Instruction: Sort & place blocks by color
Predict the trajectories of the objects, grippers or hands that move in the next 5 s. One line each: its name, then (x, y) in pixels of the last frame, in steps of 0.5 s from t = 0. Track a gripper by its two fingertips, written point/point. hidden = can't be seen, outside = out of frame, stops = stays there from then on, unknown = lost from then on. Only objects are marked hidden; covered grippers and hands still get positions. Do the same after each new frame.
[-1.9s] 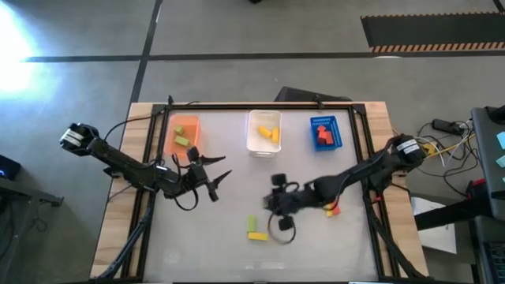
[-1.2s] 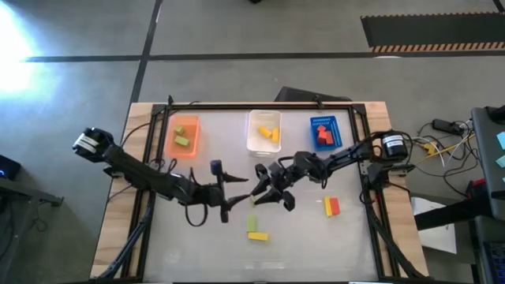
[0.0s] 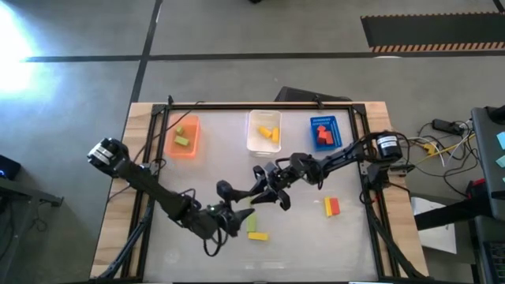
small green block: (250, 200) (249, 201) (249, 203) (248, 205) hidden hidden hidden hidden (193, 130) stops
robot's left gripper: (252, 193)/(254, 208) (253, 194)/(254, 208) (253, 196)/(253, 207) (252, 197)/(253, 204) (224, 162)/(226, 170) (189, 131)/(194, 136) (179, 129)/(187, 135) (196, 132)/(204, 139) (220, 148)/(226, 157) stops
robot's right gripper: (250, 201)/(247, 197) (250, 201)/(247, 197) (250, 203)/(247, 199) (251, 202)/(246, 198) (254, 192)/(246, 184) (254, 191)/(247, 184) (253, 192)/(247, 185) (255, 174)/(249, 167) (281, 183)/(281, 179) (320, 193)/(320, 192) (332, 198)/(333, 197)

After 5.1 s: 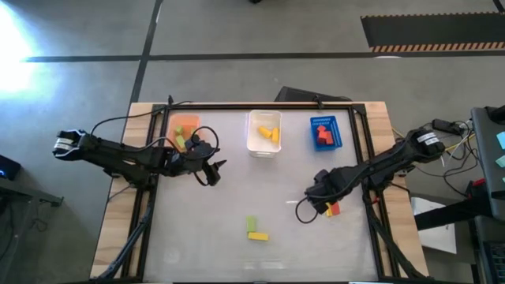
yellow block: (327, 207) (327, 207) (327, 207) (326, 208) (324, 209) (322, 209) (319, 209) (314, 203) (284, 172) (265, 137) (260, 139)
robot's right gripper: (332, 198)/(333, 198) (322, 203)/(328, 199) (320, 205)/(327, 202) (317, 207)/(323, 204) (314, 208)/(321, 205) (318, 208)/(326, 205) (317, 208)/(323, 205) (313, 205)/(314, 204) (278, 172)/(279, 170) (264, 129)/(265, 128) (259, 131)/(261, 129)

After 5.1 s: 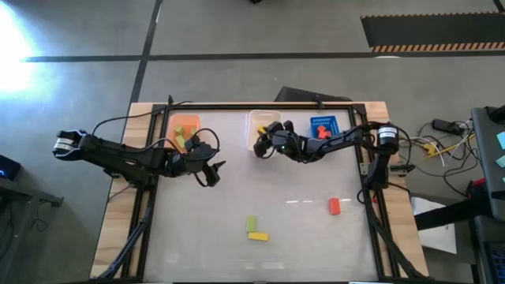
red block: (335, 206) (335, 206) (335, 206) (335, 206) hidden hidden hidden (321, 155) (331, 127) stops
robot's right gripper: (258, 131)/(262, 128) (254, 141)/(259, 136) (268, 193)/(269, 188) (330, 202)/(338, 197) (332, 211)/(345, 205) (332, 208)/(339, 206) (318, 204)/(323, 203) (314, 155)/(320, 152) (328, 123)/(333, 122) stops

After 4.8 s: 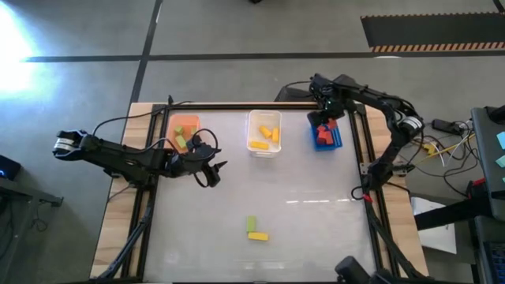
robot's left gripper: (221, 150)/(227, 160) (221, 150)/(227, 160) (221, 150)/(227, 160) (222, 150)/(227, 160) (226, 153)/(231, 163) (234, 179)/(237, 191) (244, 188)/(246, 200) (248, 203)/(249, 214) (250, 217)/(248, 229) (250, 217)/(243, 227) (255, 220)/(246, 227)
robot's right gripper: (326, 123)/(331, 121) (324, 126)/(333, 123) (326, 122)/(333, 120) (316, 125)/(318, 124) (278, 175)/(279, 175) (275, 187)/(275, 187) (276, 177)/(276, 177) (276, 162)/(276, 162) (282, 156)/(282, 156) stops

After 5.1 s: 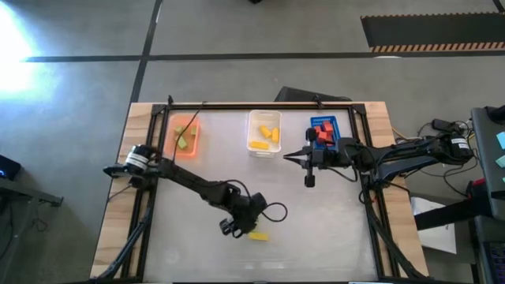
robot's left gripper: (257, 220)/(248, 227) (257, 222)/(250, 226) (256, 219)/(252, 222) (251, 195)/(248, 200) (210, 133)/(213, 138) (182, 122)/(187, 123) (184, 125)/(190, 126) stops

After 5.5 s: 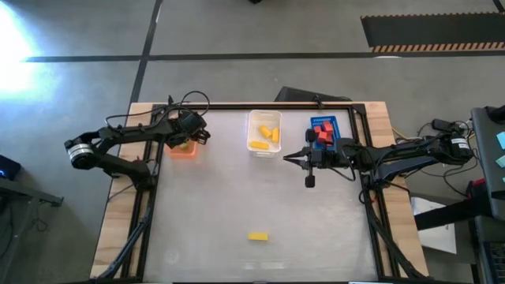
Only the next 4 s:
robot's left gripper: (187, 127)/(194, 129) (195, 126)/(204, 130) (224, 161)/(229, 172) (248, 208)/(248, 221) (258, 229)/(257, 241) (254, 227)/(253, 238) (254, 226)/(253, 240) (257, 228)/(255, 241) (254, 230)/(253, 235)
robot's right gripper: (283, 158)/(283, 158) (283, 158)/(283, 158) (284, 172)/(284, 172) (283, 182)/(283, 182) (279, 185)/(279, 185) (278, 184)/(278, 184) (271, 172)/(271, 172) (273, 182)/(273, 182) (272, 182)/(272, 182)

